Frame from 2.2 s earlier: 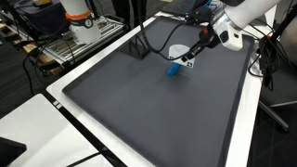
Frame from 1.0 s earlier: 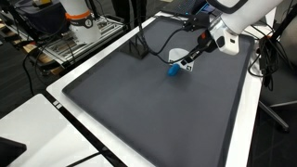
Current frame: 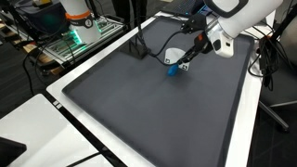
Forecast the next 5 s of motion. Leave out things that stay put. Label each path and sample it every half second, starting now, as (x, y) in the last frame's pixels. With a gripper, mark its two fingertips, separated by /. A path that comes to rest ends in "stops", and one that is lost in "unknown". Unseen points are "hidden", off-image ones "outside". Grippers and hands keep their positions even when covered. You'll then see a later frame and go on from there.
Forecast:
white dough scraper: (177, 59) (176, 59) (174, 58) (171, 57) (171, 55) (174, 49) (174, 51) (177, 55) (177, 59) stops
gripper: (178, 64)/(178, 63) (177, 63)/(177, 63) (175, 62)/(176, 62) (172, 61)/(172, 61) (172, 59)/(172, 59) (175, 54)/(176, 54) (175, 56)/(175, 56) (178, 60)/(179, 60) (179, 64)/(180, 64) stops

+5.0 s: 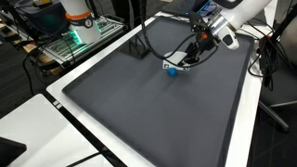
white dough scraper: (176, 61) (175, 62) (174, 62) (173, 62) (168, 62) (166, 62) (166, 62) (167, 62) (169, 62) (167, 60) (165, 58)
gripper: (179, 66)/(179, 65) (178, 67)/(178, 66) (177, 67)/(177, 67) (176, 67)/(176, 67) (170, 67)/(170, 66) (168, 67)/(168, 66) (168, 67)/(168, 66) (169, 67)/(169, 67) (172, 67)/(172, 66) (170, 66)/(170, 66) (165, 66)/(166, 66)

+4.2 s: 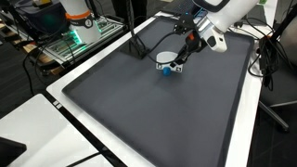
white dough scraper: (169, 62) (167, 59) (164, 57) (162, 54) (160, 40) (158, 32) (155, 30) (153, 31) (147, 38) (145, 41) (144, 41)
gripper: (171, 66)/(172, 66) (169, 66)/(169, 66) (164, 65)/(164, 65) (164, 60)/(164, 59) (161, 45)/(161, 45) (157, 34)/(158, 34) (151, 32)/(152, 32) (152, 32)/(152, 32) (148, 37)/(148, 37) (147, 41)/(147, 41) (143, 43)/(144, 43)

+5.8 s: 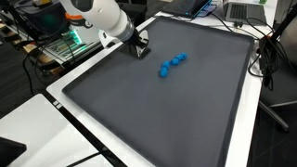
gripper: (141, 47)/(142, 47) (142, 48)/(142, 48) (141, 50)/(141, 50) (142, 51)/(142, 51) (141, 51)/(142, 51) (141, 51)/(142, 52) (140, 51)/(143, 52) (137, 49)/(148, 53) (139, 51)/(144, 53) (135, 51)/(143, 54) (134, 52)/(140, 53)

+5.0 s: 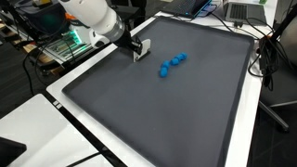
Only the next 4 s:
gripper: (134, 52)/(140, 53) (133, 52)/(136, 53) (128, 50)/(136, 52) (118, 47)/(134, 51) (108, 35)/(128, 34) (115, 20)/(137, 13) (131, 10)/(149, 1) (154, 8)/outside unknown

